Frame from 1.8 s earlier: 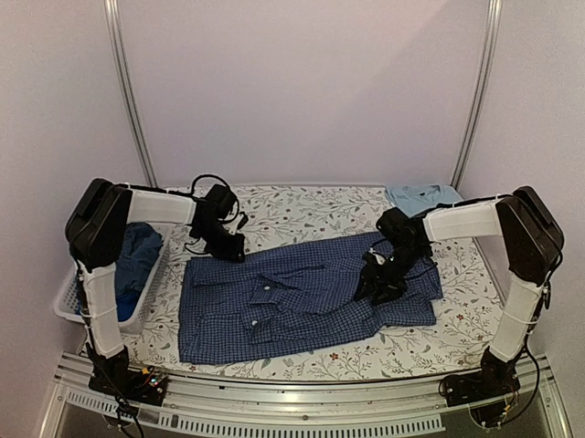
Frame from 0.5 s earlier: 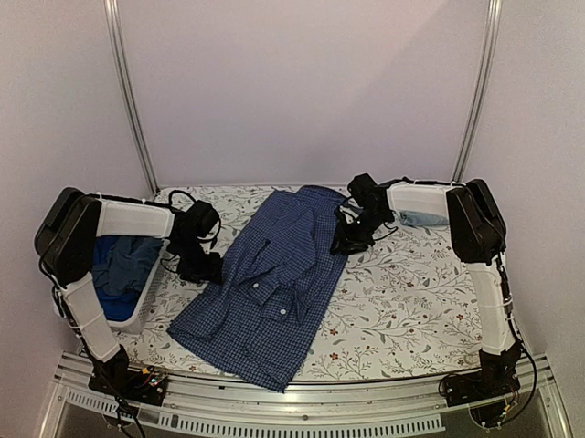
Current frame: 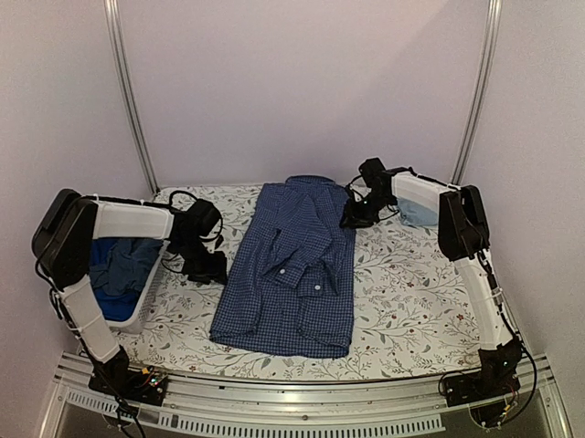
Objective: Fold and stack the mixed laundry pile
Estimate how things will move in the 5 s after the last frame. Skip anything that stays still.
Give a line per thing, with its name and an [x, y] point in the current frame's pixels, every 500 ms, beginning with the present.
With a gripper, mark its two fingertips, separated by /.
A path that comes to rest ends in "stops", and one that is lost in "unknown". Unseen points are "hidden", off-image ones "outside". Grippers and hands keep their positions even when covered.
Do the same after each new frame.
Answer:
blue checked shirt: [292, 272] [310, 266] [309, 267] [306, 268] [306, 268] [306, 272] [305, 270] [307, 242] [308, 231] stops
robot's left gripper: [211, 283]/[227, 283] [250, 268]/[265, 269] [255, 298]/[262, 300] [231, 305]/[248, 313] [227, 335]/[244, 334] [248, 340]/[248, 340] [249, 318]/[249, 318] [258, 241]/[259, 241] [264, 233]/[264, 233] [240, 231]/[257, 223] [270, 225]/[289, 216]
robot's right gripper: [343, 227]/[353, 228] [353, 219]/[366, 220] [337, 282]/[346, 283] [346, 298]/[357, 300] [364, 329]/[378, 335] [359, 334]/[360, 335] [350, 308]/[351, 308] [353, 236]/[353, 237] [350, 233]/[351, 233] [353, 216]/[363, 225] [338, 216]/[345, 225]

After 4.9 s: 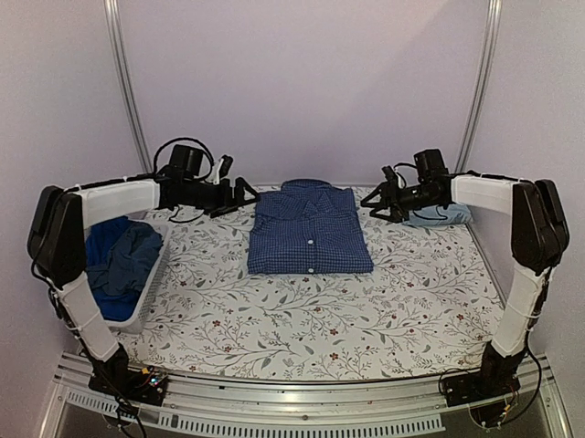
blue checked shirt: [309, 230] [314, 236] [320, 242] [321, 243] [319, 244] [317, 264] [315, 260] [316, 247] [315, 254] [304, 273] [301, 272]
robot's left gripper: [239, 209]/[261, 200] [282, 259]/[299, 247] [241, 275]/[260, 262] [252, 290]/[266, 283] [261, 294]/[263, 293] [250, 306]/[250, 306] [246, 240]/[246, 240] [255, 230]/[255, 230] [257, 247]/[257, 247] [243, 248]/[243, 248] [224, 220]/[243, 207]
robot's right gripper: [360, 206]/[368, 215] [325, 255]/[330, 264] [356, 255]/[362, 266] [376, 278]/[386, 287] [378, 288]/[378, 289] [388, 309]/[389, 310] [385, 238]/[386, 239] [364, 213]/[365, 213] [357, 241]/[357, 242] [357, 242]/[360, 246] [368, 206]/[378, 221]

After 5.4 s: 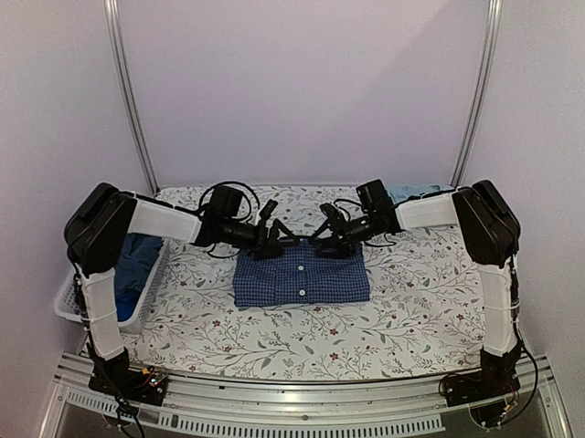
blue checked shirt: [301, 272] [311, 261] [311, 261] [312, 265] [312, 265] [313, 266] [315, 267] [330, 269] [363, 260] [397, 252] [444, 236]
robot's left gripper: [282, 251]/[298, 241] [257, 247]/[267, 230] [262, 207]/[275, 197] [265, 285]/[279, 273] [291, 217]/[317, 231] [356, 279]/[361, 299] [365, 296]/[365, 296] [373, 288]/[373, 288] [369, 289]/[370, 294] [329, 238]/[351, 267] [308, 246]/[333, 271]
robot's right gripper: [312, 240]/[317, 252] [338, 229]/[339, 244] [325, 224]/[326, 240] [332, 274]/[334, 289] [384, 229]/[385, 245] [394, 271]/[399, 289] [389, 277]/[397, 297] [364, 265]/[370, 283] [358, 265]/[359, 269] [379, 259]/[379, 260] [473, 213]/[474, 214]

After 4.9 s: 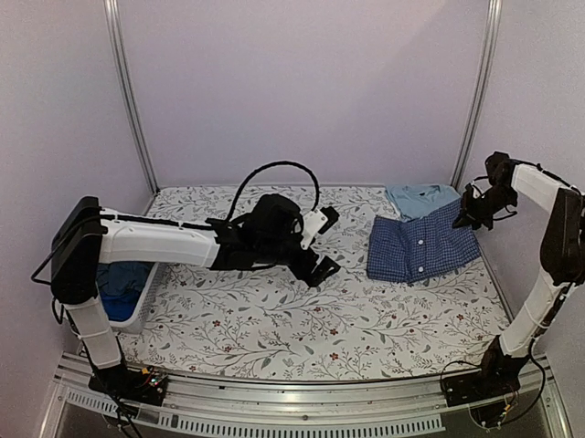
blue checked shirt: [421, 245] [498, 215] [440, 247] [377, 261] [341, 266] [337, 273] [335, 278] [334, 282] stops
robot's left gripper: [314, 242]/[338, 268] [275, 246]/[303, 268] [252, 245]/[282, 261] [218, 239]/[246, 236] [291, 238]/[311, 237] [286, 280]/[298, 276] [268, 240]/[281, 237] [274, 248]/[286, 247] [272, 247]/[284, 247] [279, 229]/[291, 230] [286, 247]/[294, 248]
robot's right gripper: [452, 227]/[453, 227] [518, 178]/[519, 178] [406, 249]/[407, 249] [280, 258]/[297, 259] [360, 207]/[368, 215] [351, 291]/[360, 296] [382, 242]/[391, 249] [388, 274]/[401, 281] [389, 274]/[405, 283] [390, 276]/[403, 285] [390, 278]/[396, 282]

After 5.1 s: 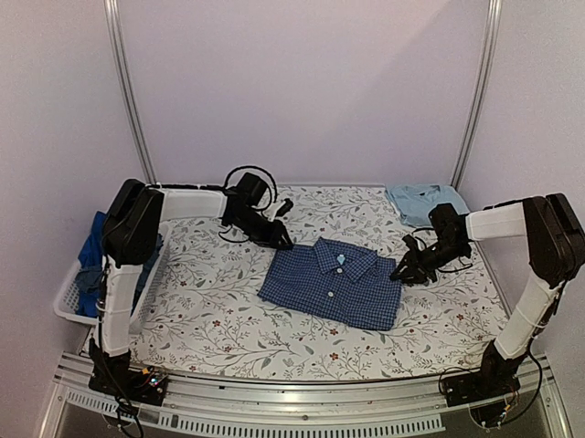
blue checked shirt: [333, 285] [330, 277] [329, 276] [328, 275] [327, 273] [328, 269] stops
robot's left gripper: [287, 247]/[292, 248] [280, 239]/[280, 239] [280, 240]/[280, 240] [280, 242]/[280, 242] [269, 248]/[269, 248] [251, 244]/[273, 246] [264, 189]/[282, 186] [300, 291]/[313, 285] [281, 255]/[299, 255] [355, 259]/[365, 281] [370, 293]/[371, 303]
robot's right gripper: [391, 278]/[395, 281] [388, 259]/[389, 260] [388, 266]/[394, 269] [390, 258]/[390, 258] [384, 258]/[385, 258] [372, 245]/[385, 251] [380, 189]/[394, 201] [351, 270]/[359, 292] [377, 249]/[381, 272] [400, 233]/[410, 257] [407, 255]/[418, 283]

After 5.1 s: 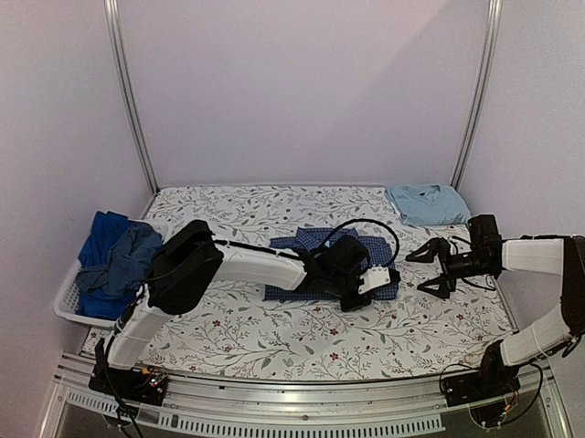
blue checked shirt: [331, 266] [332, 266] [332, 266] [327, 241] [364, 212] [385, 201] [405, 187] [416, 188] [422, 200] stops
robot's left gripper: [373, 297]/[373, 298] [376, 283]/[376, 283] [375, 281]/[375, 281] [341, 250]/[355, 267] [304, 254]/[327, 270] [298, 265]/[321, 281] [296, 266]/[318, 283] [295, 264]/[318, 281] [291, 263]/[314, 279] [277, 259]/[303, 271] [234, 200]/[261, 199]
robot's right gripper: [407, 259]/[418, 287] [387, 264]/[397, 295] [374, 258]/[378, 277] [360, 220]/[361, 221] [390, 184]/[391, 184] [410, 174]/[411, 174] [424, 153]/[426, 153] [445, 165]/[446, 165] [453, 184]/[465, 184] [456, 180]/[480, 178] [435, 157]/[460, 163]

